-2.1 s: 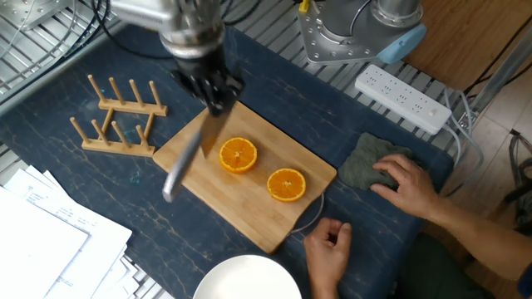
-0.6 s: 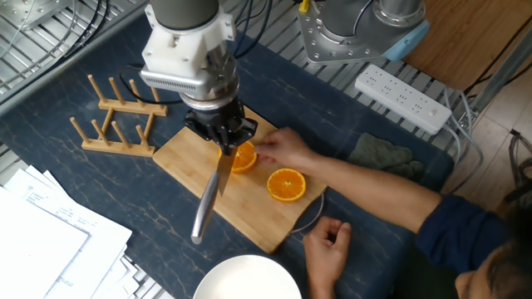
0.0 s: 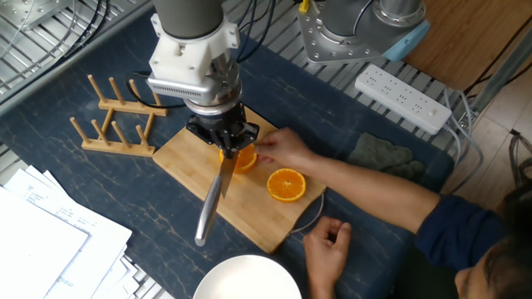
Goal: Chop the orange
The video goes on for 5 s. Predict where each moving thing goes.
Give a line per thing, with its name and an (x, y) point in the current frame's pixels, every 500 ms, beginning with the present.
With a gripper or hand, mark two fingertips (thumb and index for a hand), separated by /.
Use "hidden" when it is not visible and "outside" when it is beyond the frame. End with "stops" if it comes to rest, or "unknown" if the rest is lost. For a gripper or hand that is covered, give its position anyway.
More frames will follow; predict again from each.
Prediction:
steel kitchen knife: (224, 175) (223, 175) (224, 171) (226, 162) (227, 161) (227, 162) (227, 164) (228, 166) stops
gripper: (233, 155)/(232, 155) (232, 156)/(231, 155) (232, 152)/(231, 152) (237, 142)/(236, 142) (236, 141)/(236, 141) (236, 143)/(236, 143) (235, 147)/(235, 147) (234, 149)/(234, 149) (233, 149)/(232, 149) (230, 146)/(229, 146) (228, 147)/(227, 147)

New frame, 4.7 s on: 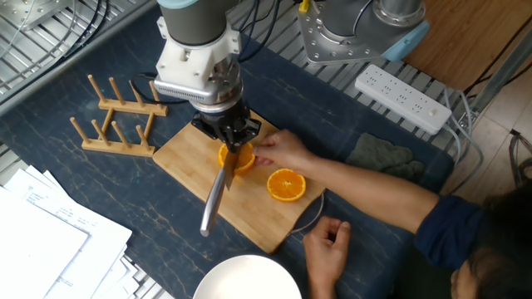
steel kitchen knife: (227, 169) (227, 170) (227, 171) (226, 171) (226, 171) (221, 168) (215, 160) (214, 157) (214, 158) stops
orange piece: (229, 156) (229, 156) (229, 156) (229, 156) (229, 156) (225, 153) (218, 149) stops
orange piece: (244, 159) (244, 160) (244, 160) (244, 160) (244, 160) (240, 158) (234, 153) stops

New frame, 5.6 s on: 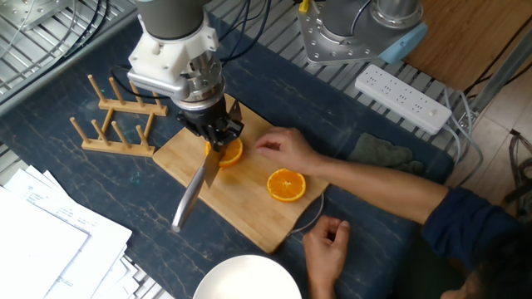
hand on the right: (258, 149)/(256, 145) (252, 153)/(248, 147) (248, 156)/(242, 149) stops

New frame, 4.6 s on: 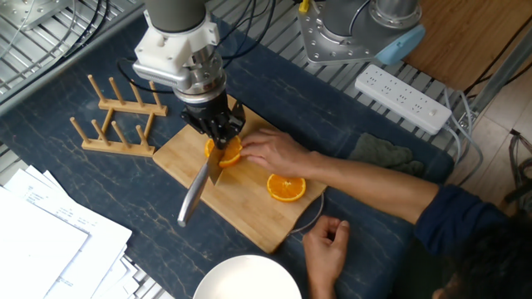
steel kitchen knife: (213, 162) (212, 159) (209, 155) (206, 164) (203, 170) (204, 168) (205, 167) (205, 164) (205, 162) (207, 159) (207, 156)
hand on the right: (247, 158)/(240, 153) (246, 156)/(239, 149) (245, 156)/(237, 147) (242, 155)/(236, 143) (240, 154)/(235, 140) (293, 150)/(289, 139) (356, 158)/(352, 140) (370, 169)/(365, 149) stops
gripper: (218, 145)/(218, 144) (218, 139)/(218, 139) (218, 140)/(217, 140) (217, 148)/(217, 148) (214, 155)/(214, 155) (214, 155)/(213, 155) (215, 150)/(214, 150) (218, 143)/(217, 142) (219, 141)/(218, 141) (221, 138)/(220, 138) (217, 141)/(216, 141)

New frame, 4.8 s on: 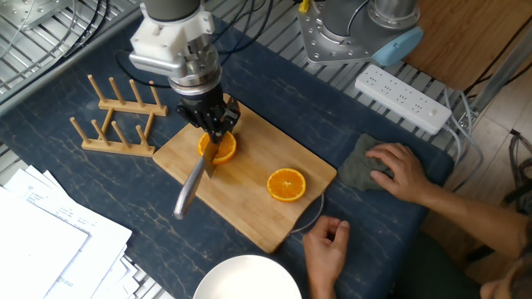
steel kitchen knife: (208, 156) (207, 156) (206, 153) (206, 136) (197, 120) (183, 113) (172, 112) (169, 112) (159, 108) (136, 101) (126, 108)
orange piece: (224, 149) (224, 149) (223, 149) (221, 148) (221, 147) (221, 147) (223, 147) (229, 148) (231, 149) (238, 151) (260, 163)
hand on the right: (371, 174)/(365, 154) (371, 174)/(365, 154) (371, 173)/(365, 154) (371, 173)/(366, 154) (315, 157)/(314, 143) (239, 145)/(243, 135) (220, 140)/(224, 130) (227, 143)/(220, 130) (235, 168)/(217, 124) (240, 170)/(221, 126) (257, 179)/(247, 137)
gripper: (218, 141)/(217, 141) (217, 141)/(216, 141) (215, 142)/(214, 142) (213, 122)/(212, 121) (205, 101)/(205, 101) (188, 95)/(187, 95) (180, 95)/(179, 95) (177, 95)/(176, 95) (165, 90)/(164, 90) (141, 79)/(140, 79) (134, 91)/(134, 91)

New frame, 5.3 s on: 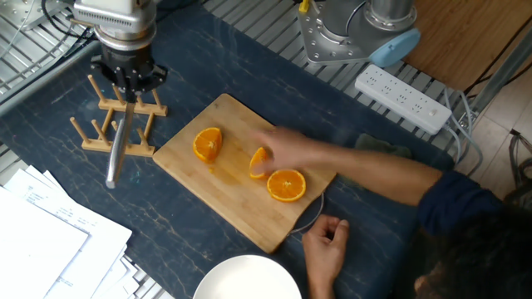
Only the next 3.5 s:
steel kitchen knife: (125, 117) (130, 122) (135, 119) (139, 123) (142, 126) (145, 130) stops
orange piece: (208, 145) (206, 145) (203, 140) (211, 145) (219, 150) (235, 158) (279, 180) (323, 202)
hand on the left: (343, 220)/(332, 229) (343, 220)/(332, 229) (343, 219)/(332, 229) (343, 219)/(331, 229) (343, 219)/(331, 229) (341, 219)/(330, 227) (336, 218)/(323, 221) (330, 218)/(317, 215)
hand on the right: (254, 172)/(251, 134) (219, 155)/(194, 139) (213, 158)/(187, 135) (220, 163)/(198, 136) (226, 168)/(210, 138) (241, 177)/(227, 144) (286, 197)/(269, 164) (331, 218)/(312, 184)
gripper: (134, 101)/(133, 101) (138, 108)/(137, 108) (140, 107)/(140, 107) (148, 112)/(135, 112) (148, 117)/(135, 116) (159, 121)/(142, 121) (160, 114)/(142, 115) (152, 92)/(147, 92)

